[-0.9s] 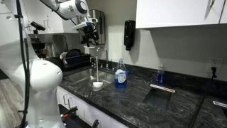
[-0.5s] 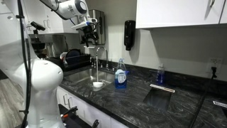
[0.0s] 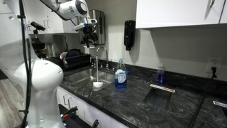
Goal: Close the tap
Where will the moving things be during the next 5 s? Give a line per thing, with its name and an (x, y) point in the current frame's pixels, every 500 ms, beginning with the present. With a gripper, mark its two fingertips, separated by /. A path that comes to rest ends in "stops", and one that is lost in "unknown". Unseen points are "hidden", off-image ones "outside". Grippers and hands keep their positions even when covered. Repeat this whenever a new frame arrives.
gripper: (96, 46)/(89, 47) (96, 54)/(93, 53) (103, 57)/(103, 54) (105, 57)/(105, 54) (105, 63)/(109, 60) (108, 68)/(111, 67) (111, 66)/(111, 66) (114, 63)/(114, 63) (113, 63)/(114, 63) (113, 65)/(114, 65) (117, 66)/(117, 66)

